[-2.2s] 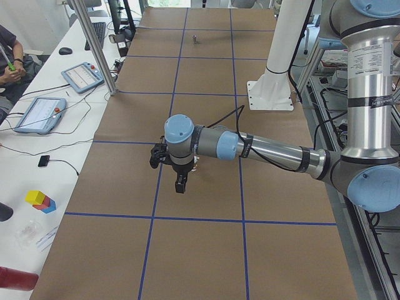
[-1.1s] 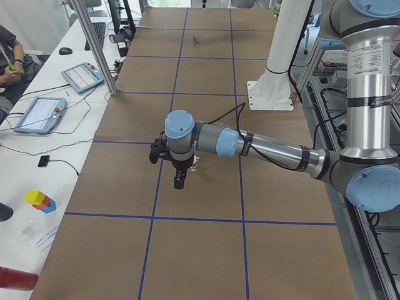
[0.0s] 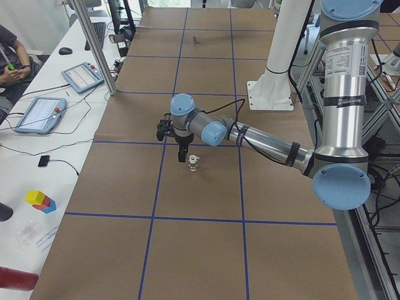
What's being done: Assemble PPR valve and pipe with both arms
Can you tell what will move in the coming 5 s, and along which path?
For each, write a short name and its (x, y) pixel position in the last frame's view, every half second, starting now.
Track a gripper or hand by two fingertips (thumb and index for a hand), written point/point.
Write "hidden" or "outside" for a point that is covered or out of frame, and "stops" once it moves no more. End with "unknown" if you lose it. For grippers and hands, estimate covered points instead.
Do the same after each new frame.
white and brass PPR valve: (194, 163) (194, 163) (194, 163) (194, 163) (194, 163) (194, 162) (193, 157) (193, 151) (192, 136) (188, 109) (185, 91)
robot's left gripper: (183, 161)/(187, 144) (182, 161)/(185, 145) (184, 162)/(188, 147) (187, 165)/(190, 150) (189, 166)/(192, 151) (190, 165)/(192, 153) (191, 163)/(192, 156) (191, 160)/(192, 154) (187, 130)/(188, 125) (187, 102)/(188, 98) (183, 86)/(183, 82)

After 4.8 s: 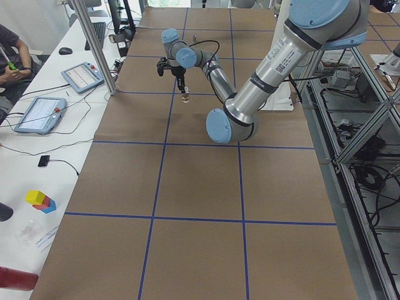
white and brass PPR valve: (186, 95) (184, 86) (184, 85) (185, 86) (186, 87) stops
robot's left gripper: (184, 94)/(184, 90) (183, 83)/(182, 80) (182, 83)/(182, 79) (183, 84)/(183, 80) (184, 85)/(184, 81) (185, 85)/(185, 82) (186, 86)/(186, 82) (186, 86)/(186, 82) (187, 86)/(186, 82) (187, 86)/(187, 80) (189, 85)/(189, 75)

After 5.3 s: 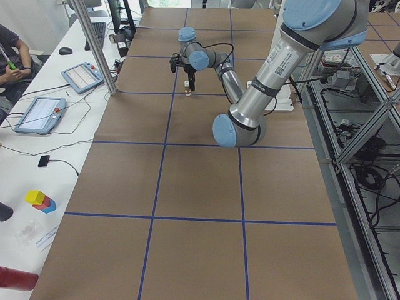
robot's left gripper: (193, 91)/(193, 80) (192, 109)/(195, 96) (188, 124)/(193, 111) stops
robot's right gripper: (204, 7)/(203, 3) (203, 14)/(203, 9) (203, 20)/(202, 15) (201, 27)/(200, 21) (196, 35)/(195, 29) (195, 37)/(194, 31) (194, 38)/(194, 33) (194, 39)/(194, 34) stops

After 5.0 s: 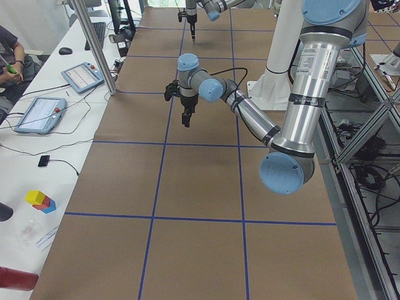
robot's right gripper: (193, 38)/(193, 36) (186, 38)/(186, 36) (182, 43)/(182, 41) (185, 54)/(186, 52) (189, 68)/(190, 65) (189, 74)/(190, 72) (187, 75)/(188, 73) stops

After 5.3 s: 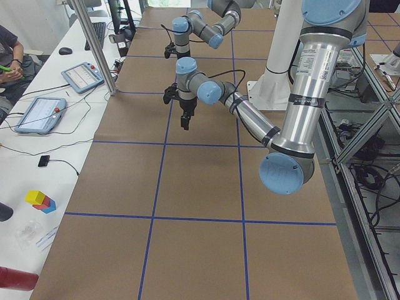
robot's left gripper: (186, 129)/(192, 116) (186, 129)/(192, 116) (186, 129)/(192, 116) (186, 129)/(192, 116) (186, 129)/(192, 116) (187, 129)/(192, 116) (186, 129)/(192, 116) (185, 129)/(191, 115) (181, 138)/(188, 124) (175, 156)/(184, 141) (173, 171)/(182, 154)
robot's right gripper: (185, 78)/(186, 75) (185, 79)/(186, 76) (185, 79)/(186, 76) (186, 80)/(186, 77) (186, 80)/(187, 77) (185, 81)/(187, 75) (184, 81)/(187, 71) (183, 66)/(187, 58) (190, 44)/(192, 38) (192, 24)/(192, 17) (193, 13)/(193, 8)

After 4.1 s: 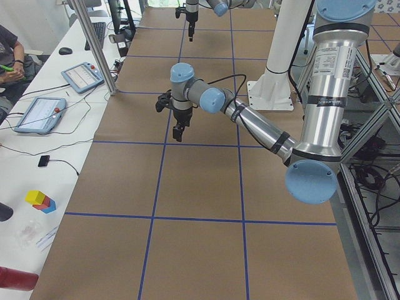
hand on the right: (12, 69)/(16, 74) (13, 69)/(17, 74) (13, 69)/(18, 74) (14, 68)/(20, 74) (16, 68)/(22, 74) (16, 68)/(23, 74) (17, 67)/(24, 73) (16, 65)/(24, 72) (14, 58)/(20, 64) (12, 51)/(16, 58) (9, 48)/(9, 52)
robot's left gripper: (180, 140)/(187, 126) (175, 159)/(184, 143) (174, 173)/(183, 156) (176, 184)/(184, 165) (177, 181)/(182, 161) (178, 182)/(182, 162) (179, 180)/(183, 160) (181, 179)/(185, 159) stops
robot's right gripper: (190, 42)/(192, 35) (192, 21)/(192, 15) (194, 12)/(193, 7) (192, 10)/(192, 6) (190, 10)/(190, 5) (193, 10)/(193, 4) (197, 8)/(196, 3) stops

